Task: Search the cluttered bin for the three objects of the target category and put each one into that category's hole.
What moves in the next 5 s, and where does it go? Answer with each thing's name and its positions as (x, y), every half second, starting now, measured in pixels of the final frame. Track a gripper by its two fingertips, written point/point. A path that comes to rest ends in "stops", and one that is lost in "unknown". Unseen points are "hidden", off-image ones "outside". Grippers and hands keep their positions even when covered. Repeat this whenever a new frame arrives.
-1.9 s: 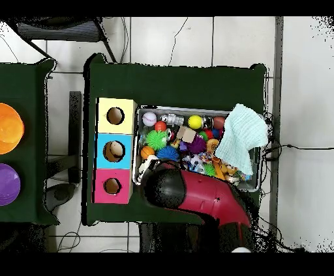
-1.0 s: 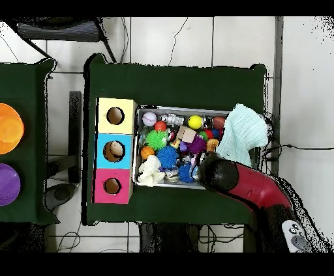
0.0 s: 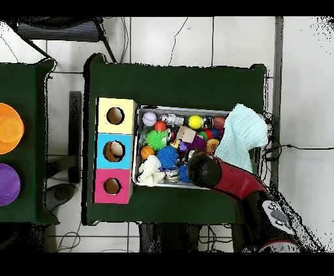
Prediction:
gripper: (193, 151)/(202, 153) (192, 148)/(202, 149) (194, 146)/(204, 147) (201, 148)/(211, 149) (204, 151)/(214, 151) (206, 155)/(216, 156) (205, 153)/(215, 154) (206, 152)/(216, 153) (215, 147)/(215, 147) (216, 145)/(216, 145) (212, 145)/(223, 147)

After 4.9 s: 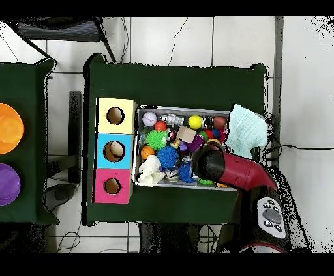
light blue cloth: (246, 136) (245, 137) (243, 138) (243, 138) (241, 138) (240, 139) (239, 139) (239, 140) (237, 141) stops
gripper: (212, 145)/(222, 147) (213, 149)/(224, 151) (208, 154)/(218, 156) (207, 153)/(216, 156) (205, 153)/(214, 155) (208, 155)/(208, 155) (208, 157)/(208, 157) (203, 156)/(203, 156) (193, 160)/(198, 161) (183, 164)/(193, 166) (180, 170)/(189, 172)

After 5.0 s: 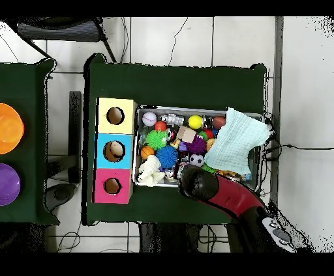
small dark toy figurine: (185, 159) (185, 159) (185, 158) (184, 158) (183, 156) (181, 153) (169, 151) (139, 151) (118, 150) (114, 148) (114, 146)
gripper: (180, 170)/(189, 172) (180, 169)/(189, 171) (185, 162)/(189, 163) (186, 164)/(186, 164) (189, 160)/(189, 160) (185, 154)/(185, 154) (171, 152)/(171, 152) (140, 152)/(140, 152) (118, 153)/(118, 153) (118, 146)/(118, 146) (119, 146)/(119, 146)

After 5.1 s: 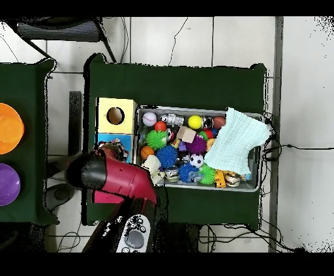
small dark toy figurine: (114, 146) (114, 141) (116, 133) (119, 126) (119, 122) (117, 120) (114, 115) (112, 112) (112, 113) (114, 114) (117, 115)
gripper: (119, 146)/(119, 146) (122, 144)/(122, 144) (123, 133)/(123, 133) (124, 127)/(124, 127) (128, 123)/(128, 123) (123, 123)/(123, 123) (117, 114)/(117, 114) (112, 104)/(123, 109) (109, 105)/(120, 109) (107, 113)/(117, 118) (105, 112)/(116, 116)

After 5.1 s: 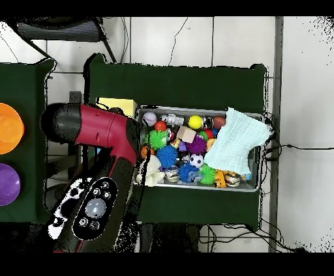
gripper: (104, 111)/(114, 116) (105, 112)/(116, 117) (130, 124)/(141, 130) (172, 134)/(180, 142) (197, 148)/(205, 156) (203, 161)/(212, 167) (204, 165)/(212, 170) (208, 166)/(216, 171) (214, 158)/(223, 164) (219, 148)/(228, 153) (219, 143)/(228, 148)

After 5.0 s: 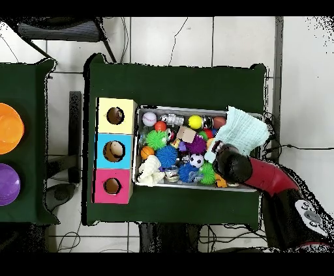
light blue cloth: (237, 139) (239, 135) (239, 135) (237, 140) (228, 147) (206, 146) (181, 155) (170, 158) stops
gripper: (219, 143)/(228, 147) (223, 138)/(226, 140) (222, 140)/(226, 142) (223, 148)/(226, 150) (218, 150)/(221, 152) (195, 153)/(198, 155) (171, 165)/(175, 167) (158, 167)/(168, 172) (161, 162)/(171, 167) (182, 146)/(192, 150) (202, 141)/(212, 145)

